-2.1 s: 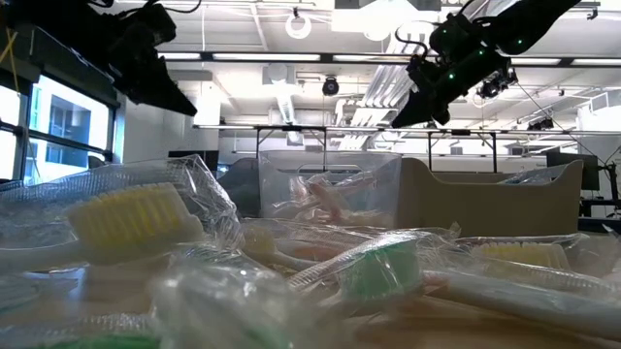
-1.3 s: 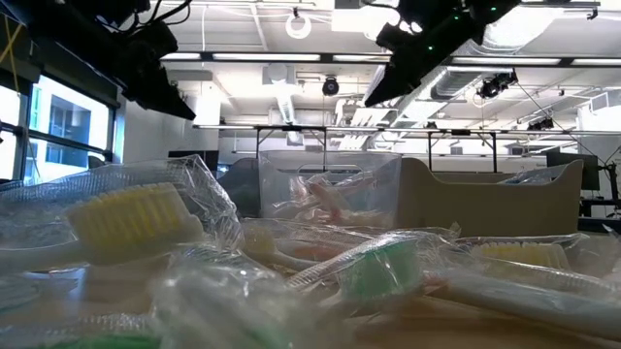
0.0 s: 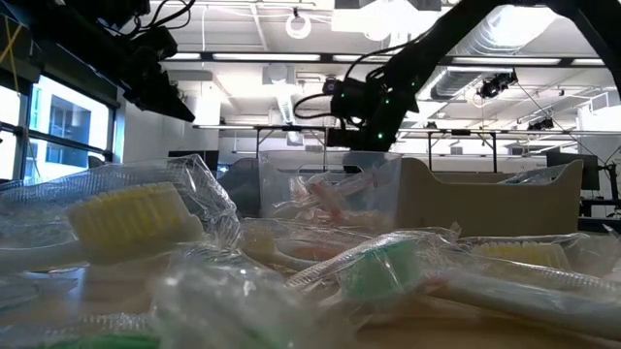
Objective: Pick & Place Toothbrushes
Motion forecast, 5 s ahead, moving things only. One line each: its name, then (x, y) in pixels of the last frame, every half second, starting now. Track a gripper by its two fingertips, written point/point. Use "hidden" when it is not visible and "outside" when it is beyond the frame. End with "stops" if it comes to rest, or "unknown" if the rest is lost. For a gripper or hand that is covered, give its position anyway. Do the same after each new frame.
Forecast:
gray wrapped toothbrush: hidden hidden hidden hidden hidden hidden (379, 122) (422, 114) (456, 119) (484, 132) (506, 145)
robot's right gripper: (346, 205)/(344, 203) (344, 214)/(342, 211) (351, 226)/(348, 224) (352, 224)/(351, 224) (358, 223)/(357, 222) (362, 167)/(361, 167) (394, 118)/(394, 119) (438, 116)/(437, 117) (480, 110)/(479, 112) (507, 122)/(506, 124) (515, 142)/(514, 144)

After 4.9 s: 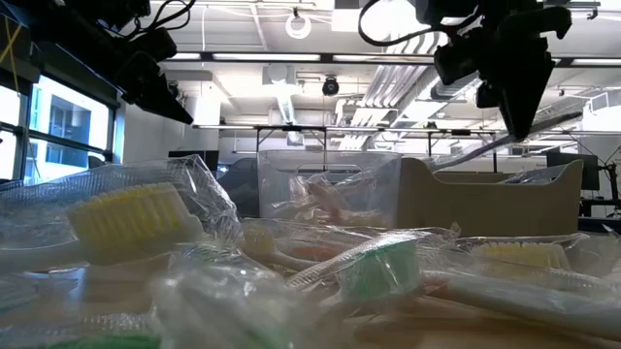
gray wrapped toothbrush: (506, 142) (508, 159) (510, 177) stops
robot's left gripper: (192, 121)/(192, 121) (192, 121)/(192, 121) (192, 121)/(192, 121) (192, 121)/(192, 121) (192, 121)/(192, 121) (192, 122)/(192, 122) (174, 133)/(174, 133) (168, 146)/(168, 146) (159, 147)/(159, 147) (135, 170)/(135, 170) (153, 163)/(153, 163)
robot's right gripper: (520, 139)/(519, 141) (514, 144)/(513, 147) (501, 146)/(499, 151) (489, 152)/(489, 152) (441, 154)/(441, 154) (370, 118)/(370, 118) (359, 102)/(359, 102) stops

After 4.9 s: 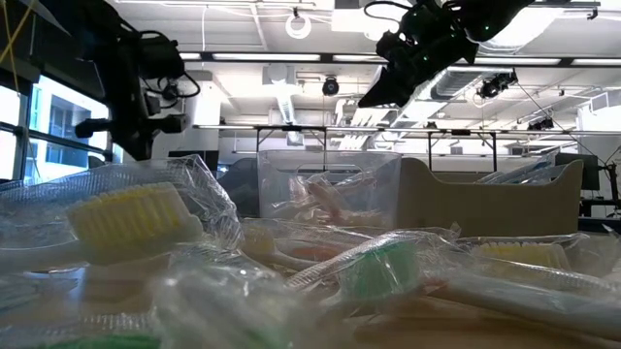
blue wrapped toothbrush: hidden hidden hidden hidden hidden hidden hidden hidden (224, 109) (240, 69) (251, 44)
robot's left gripper: (149, 165)/(149, 165) (144, 175)/(153, 176) (128, 193)/(139, 196) (118, 201)/(130, 205) (120, 211)/(132, 215) (119, 213)/(131, 217) (124, 213)/(127, 214) (189, 176)/(190, 176) (235, 107)/(236, 106) (255, 38)/(255, 37) (268, 15)/(268, 13)
robot's right gripper: (360, 105)/(360, 105) (360, 105)/(360, 105) (360, 105)/(360, 105) (360, 105)/(360, 105) (361, 106)/(361, 106) (361, 106)/(361, 106) (361, 106)/(361, 106) (364, 111)/(364, 111) (361, 108)/(361, 108) (339, 73)/(339, 73) (317, 43)/(318, 49)

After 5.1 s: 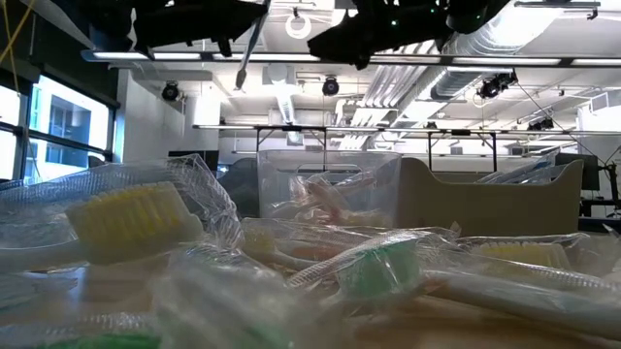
blue wrapped toothbrush: (253, 41) (261, 38) (277, 44) (281, 43) (285, 45) (286, 46) (287, 47) (287, 48) (288, 48) (292, 53) (332, 68)
robot's left gripper: (269, 11)/(269, 9) (275, 6)/(275, 4) (293, 19)/(293, 17) (294, 8)/(294, 7) (300, 15)/(300, 13) (300, 12)/(300, 11) (300, 13)/(300, 11) (300, 23)/(301, 19) (300, 30)/(303, 21) (298, 29)/(300, 21) (277, 58)/(284, 54)
robot's right gripper: (310, 43)/(313, 50) (282, 41)/(287, 52) (282, 44)/(285, 55) (282, 45)/(285, 56) (282, 43)/(284, 53) (283, 49)/(283, 52) (283, 50)/(283, 51) (283, 52)/(284, 53) (283, 53)/(284, 54) (288, 60)/(288, 61) (324, 75)/(324, 76)

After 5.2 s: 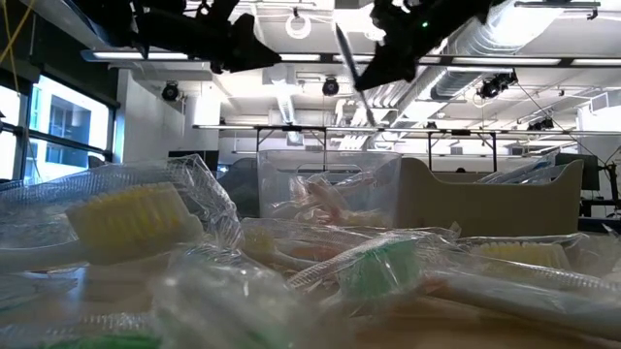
blue wrapped toothbrush: (354, 76) (397, 79) (436, 90) (460, 111) hidden hidden hidden hidden hidden hidden hidden
robot's left gripper: (275, 63)/(282, 60) (273, 81)/(279, 79) (267, 100)/(274, 96) (259, 117)/(266, 113) (257, 121)/(263, 118) (257, 121)/(263, 118) (255, 123)/(262, 120) (254, 129)/(259, 125) (252, 133)/(256, 127) (249, 137)/(253, 131) (245, 141)/(249, 135)
robot's right gripper: (355, 87)/(355, 87) (397, 84)/(398, 85) (443, 93)/(444, 94) (467, 134)/(468, 134) (474, 190)/(474, 190) (467, 179)/(471, 176) (419, 115)/(420, 121) (393, 68)/(391, 79) (376, 97)/(373, 106) (383, 172)/(374, 178) (381, 240)/(375, 234)

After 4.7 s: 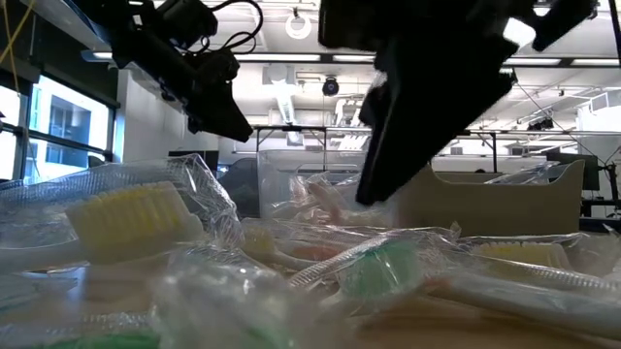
orange wrapped toothbrush: (320, 241) (317, 229) (310, 199) (302, 168) (315, 9) (340, 23) (335, 99) (330, 144) (333, 165) (336, 199) (336, 199)
robot's right gripper: (376, 195)/(367, 199) (384, 249)/(378, 242) (385, 247)/(383, 246) (367, 197)/(367, 197) (377, 19)/(377, 20) (372, 28)/(372, 29) (351, 103)/(351, 103) (346, 151)/(346, 152) (342, 162)/(349, 163) (337, 134)/(346, 137) (353, 84)/(355, 92)

